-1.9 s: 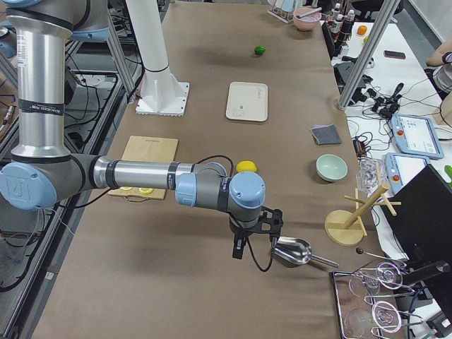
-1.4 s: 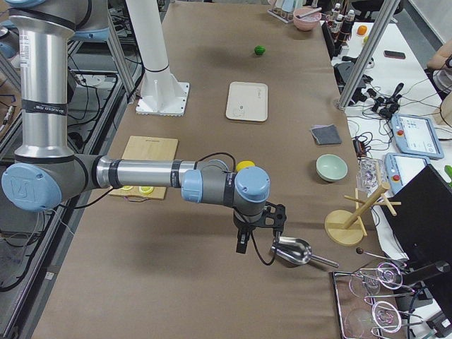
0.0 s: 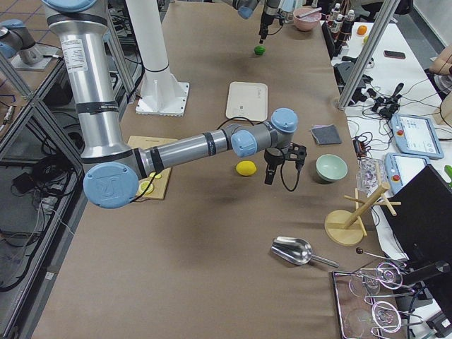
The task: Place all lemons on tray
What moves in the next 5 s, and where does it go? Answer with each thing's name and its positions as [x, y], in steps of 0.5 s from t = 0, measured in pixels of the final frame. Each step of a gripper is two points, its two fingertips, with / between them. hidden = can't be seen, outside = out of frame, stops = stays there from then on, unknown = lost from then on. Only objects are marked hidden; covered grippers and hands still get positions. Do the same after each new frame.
yellow lemon: [246, 168] [246, 168] [246, 168] [246, 168] [246, 168] [246, 168] [246, 168] [246, 168] [246, 166] [248, 160] [250, 155]
green lime: [259, 50] [259, 50] [259, 50] [259, 50] [260, 43] [263, 29] [263, 20] [262, 12] [262, 14] [260, 31] [259, 49]
left gripper: [268, 184]/[269, 174] [263, 177]/[264, 167] [257, 170]/[259, 161] [253, 169]/[255, 160] [250, 171]/[252, 162] [248, 174]/[250, 165] [248, 175]/[250, 166] [250, 176]/[251, 166] [251, 174]/[252, 165] [252, 169]/[253, 159] [254, 163]/[255, 153]
right gripper: [261, 43]/[261, 39] [260, 47]/[261, 42] [260, 51]/[260, 46] [260, 52]/[260, 47] [261, 44]/[261, 40] [264, 30]/[264, 26] [264, 21]/[264, 17] [263, 13]/[263, 9] [262, 14]/[262, 11] [261, 32]/[261, 28] [259, 50]/[260, 46]

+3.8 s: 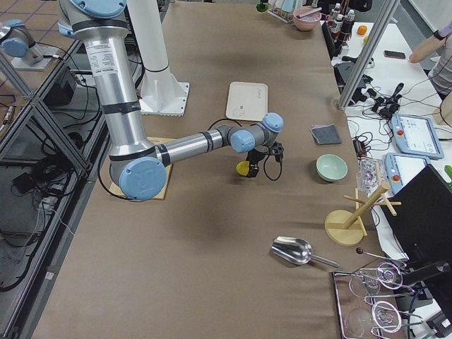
yellow lemon: [246, 168] [247, 162] [249, 157] [251, 151] [260, 134] [269, 117] [272, 105] [260, 108] [252, 110] hidden hidden
green lime: [262, 7] [261, 25] [260, 43] [258, 61] hidden hidden hidden hidden hidden hidden [245, 93]
left gripper: [251, 177]/[251, 167] [252, 171]/[253, 161] [253, 165]/[254, 155] [254, 159]/[256, 150] [264, 141]/[264, 132] [273, 123]/[272, 114] [276, 110]/[275, 103] [264, 114]/[263, 106] [259, 118]/[259, 110] [267, 123]/[267, 115] [275, 128]/[275, 120]
right gripper: [263, 8]/[263, 4] [261, 26]/[262, 22] [260, 44]/[260, 40] [258, 61]/[259, 57] [254, 73]/[254, 69] [249, 85]/[249, 81] [248, 88]/[247, 83] [256, 65]/[253, 59] [260, 47]/[256, 41] [256, 35]/[254, 30] [253, 24]/[251, 19]

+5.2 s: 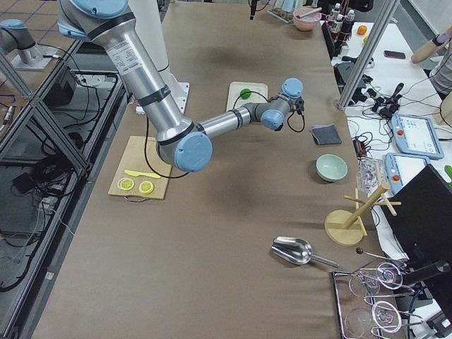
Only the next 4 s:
left gripper: [278, 130]/[278, 121] [266, 148]/[267, 139] [255, 166]/[255, 157] [252, 184]/[253, 174] [254, 203]/[255, 192] [253, 219]/[254, 207] [252, 227]/[253, 215] stops

